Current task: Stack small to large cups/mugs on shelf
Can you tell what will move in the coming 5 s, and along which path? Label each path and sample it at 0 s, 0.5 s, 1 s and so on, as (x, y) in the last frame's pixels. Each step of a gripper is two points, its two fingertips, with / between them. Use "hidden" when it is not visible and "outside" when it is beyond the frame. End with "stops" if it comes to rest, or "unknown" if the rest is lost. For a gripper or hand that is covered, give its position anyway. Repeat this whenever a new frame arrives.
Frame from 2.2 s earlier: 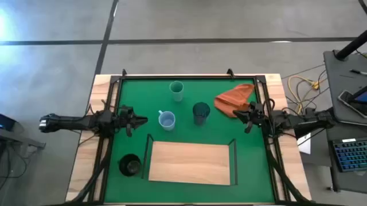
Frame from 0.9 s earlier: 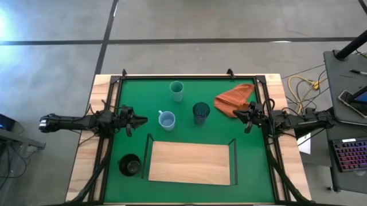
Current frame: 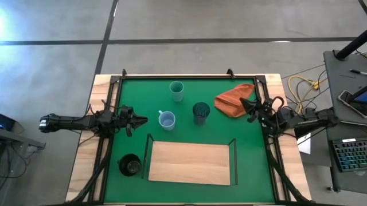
black mug: (130, 165) (130, 165) (130, 165) (130, 165) (130, 165) (130, 165) (130, 165) (130, 165) (130, 165) (129, 164) (130, 151)
robot's left gripper: (148, 120)/(148, 121) (148, 120)/(148, 121) (148, 118)/(148, 119) (148, 115)/(148, 116) (143, 108)/(142, 109) (128, 124)/(128, 125) (122, 141)/(123, 142) (123, 148)/(126, 153) (126, 152)/(129, 157) (127, 154)/(128, 156) (123, 149)/(123, 149)
robot's right gripper: (240, 98)/(240, 98) (237, 100)/(237, 100) (243, 93)/(243, 93) (243, 93)/(243, 93) (243, 93)/(243, 93) (243, 93)/(243, 93) (243, 93)/(243, 93) (245, 92)/(245, 92) stops

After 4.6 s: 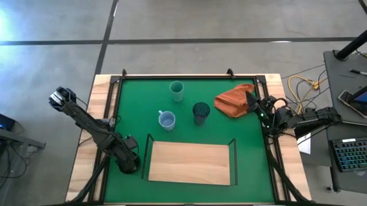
black mug: (129, 163) (131, 146) (133, 129) (151, 127) (172, 140) (187, 148) (189, 154) (189, 160) (191, 163) (193, 163) (195, 163)
robot's left gripper: (128, 155)/(128, 156) (120, 143)/(120, 143) (126, 123)/(126, 123) (144, 118)/(144, 118) (165, 137)/(166, 137) (179, 147)/(180, 147) (179, 153)/(180, 153) (181, 159)/(181, 159) (181, 161)/(182, 161) (182, 162)/(184, 162) (183, 161)/(190, 163)
robot's right gripper: (246, 91)/(246, 91) (247, 91)/(247, 91) (246, 91)/(246, 91) (237, 97)/(237, 97) (233, 101)/(233, 101) (229, 108)/(229, 108) (231, 105)/(231, 105) (233, 102)/(233, 102) (236, 111)/(236, 111) (226, 117)/(226, 117) (224, 119)/(223, 114)

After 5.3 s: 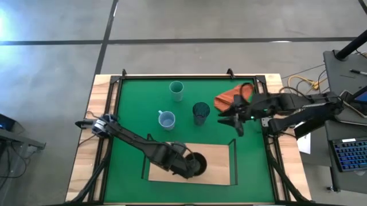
black mug: (196, 164) (195, 164) (197, 164) (198, 164) (198, 164) (198, 164) (198, 164) (200, 163) (212, 164) (219, 166) (219, 166)
robot's left gripper: (179, 163)/(186, 166) (170, 160)/(176, 164) (181, 168)/(186, 172) (185, 169)/(190, 174) (183, 168)/(188, 173) (176, 161)/(181, 166) stops
robot's right gripper: (217, 121)/(218, 116) (205, 133)/(205, 133) (203, 135)/(203, 135) (209, 137)/(209, 137) (208, 145)/(209, 143) (202, 151)/(203, 147) (202, 155)/(202, 151) (203, 155)/(203, 153) (212, 154)/(212, 153) (218, 156)/(218, 156) (218, 157)/(218, 155)

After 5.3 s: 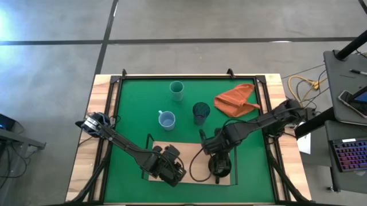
robot's left gripper: (174, 159)/(179, 164) (180, 148)/(185, 153) (164, 111)/(169, 115) (156, 95)/(159, 100) (162, 99)/(163, 104) (161, 106)/(161, 111) (161, 117)/(161, 121) (164, 116)/(164, 121) (168, 115)/(169, 119) (169, 119)/(169, 120) (171, 114)/(171, 114)
robot's right gripper: (218, 157)/(218, 152) (209, 140)/(209, 133) (218, 122)/(219, 117) (211, 111)/(214, 106) (207, 111)/(211, 108) (202, 109)/(205, 107) stops

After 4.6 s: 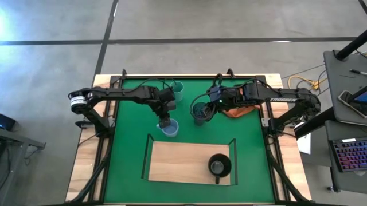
light blue mug: (169, 128) (173, 121) (171, 122) (173, 126) (180, 141) (188, 156) (191, 162) (192, 161) stops
robot's left gripper: (169, 119)/(169, 119) (171, 113)/(171, 113) (168, 113)/(168, 113) (168, 116)/(168, 116) (173, 134)/(173, 134) (179, 151)/(179, 151) (184, 158)/(184, 158) (184, 155)/(187, 156) (179, 158)/(180, 159) (183, 170)/(184, 170) (183, 167)/(183, 167)
robot's right gripper: (202, 108)/(205, 106) (204, 107)/(207, 105) (209, 100)/(212, 97) (214, 94)/(217, 91) (213, 98)/(216, 94) (213, 118)/(214, 114) (212, 134)/(213, 130) (212, 136)/(213, 132) (212, 134)/(213, 130) stops

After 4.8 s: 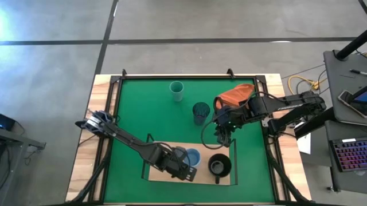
light blue mug: (192, 158) (192, 158) (192, 159) (196, 160) (196, 160) (196, 160) (196, 163) (197, 166) stops
robot's left gripper: (187, 172)/(187, 172) (179, 158)/(179, 158) (182, 152)/(183, 152) (187, 155)/(187, 155) (186, 155)/(187, 155) (186, 155)/(187, 155) (189, 156)/(189, 156) (188, 160)/(188, 160) (187, 165)/(187, 165) (186, 165)/(187, 165) (177, 141)/(178, 142)
robot's right gripper: (214, 134)/(215, 130) (214, 134)/(215, 129) (212, 133)/(214, 129) (213, 134)/(215, 130) (209, 145)/(210, 142) (204, 150)/(204, 148) (200, 152)/(200, 152) (200, 154)/(200, 154) (200, 153)/(200, 153) (201, 150)/(201, 150) (199, 126)/(200, 123)

